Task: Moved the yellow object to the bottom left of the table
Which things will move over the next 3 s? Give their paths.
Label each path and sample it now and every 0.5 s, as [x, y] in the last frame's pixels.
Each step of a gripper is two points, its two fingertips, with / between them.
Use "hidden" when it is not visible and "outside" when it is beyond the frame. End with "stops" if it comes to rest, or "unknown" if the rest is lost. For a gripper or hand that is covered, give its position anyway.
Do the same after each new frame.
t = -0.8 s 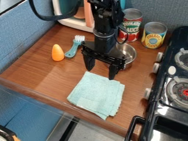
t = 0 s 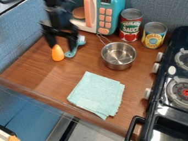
yellow-orange egg-shaped toy: [58, 53] [58, 53] [55, 51] [53, 47] [51, 53] [48, 79] [47, 81]
black robot gripper: [52, 48]/[72, 51] [42, 48]/[60, 52] [45, 51]/[60, 55] [46, 49]/[60, 52] [43, 56]/[59, 58] [40, 82]/[56, 85] [36, 84]/[55, 87]

